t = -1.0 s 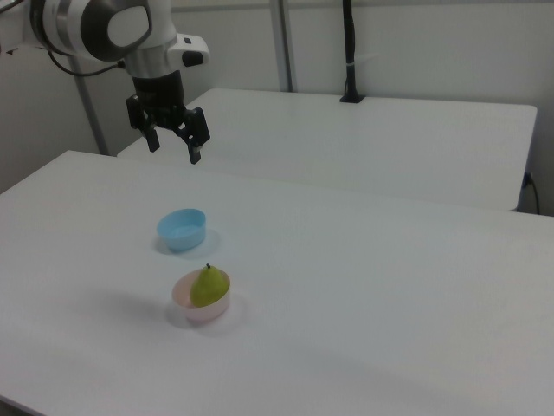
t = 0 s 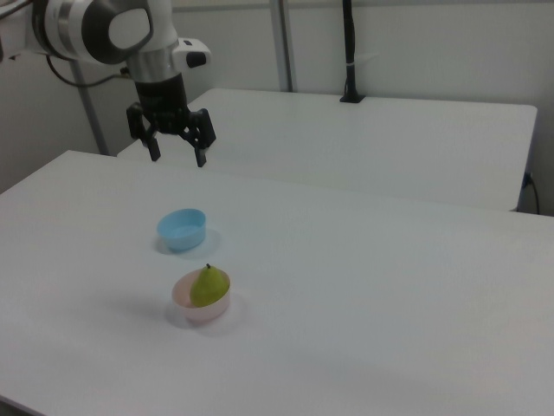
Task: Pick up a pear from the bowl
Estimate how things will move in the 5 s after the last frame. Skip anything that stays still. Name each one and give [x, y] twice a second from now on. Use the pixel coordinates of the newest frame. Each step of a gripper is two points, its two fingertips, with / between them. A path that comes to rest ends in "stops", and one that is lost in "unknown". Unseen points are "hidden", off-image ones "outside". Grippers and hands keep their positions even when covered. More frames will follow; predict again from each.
green pear: [209, 287] [209, 287] [209, 287] [209, 287] [203, 268] [194, 239] [194, 215] [240, 217] [279, 227] [304, 253] [329, 279]
gripper: [201, 165]/[160, 160] [219, 202]/[172, 208] [224, 266]/[180, 273] [229, 282]/[188, 289] [225, 285]/[193, 291] [223, 269]/[192, 275] [201, 206]/[167, 211] [235, 189]/[201, 192] [317, 242]/[282, 242] [348, 279]/[315, 278] [353, 285]/[316, 283]

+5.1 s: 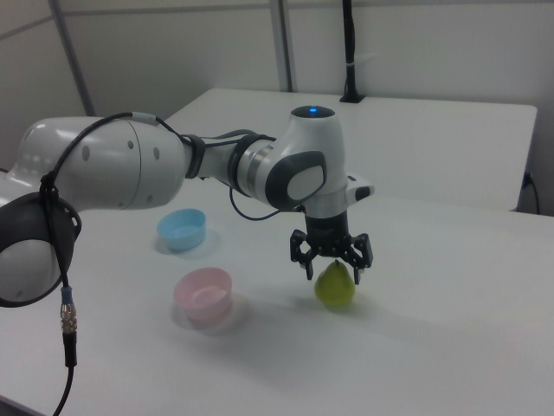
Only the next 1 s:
gripper: [356, 283]/[313, 280] [328, 227]/[284, 223] [216, 155]/[175, 150]

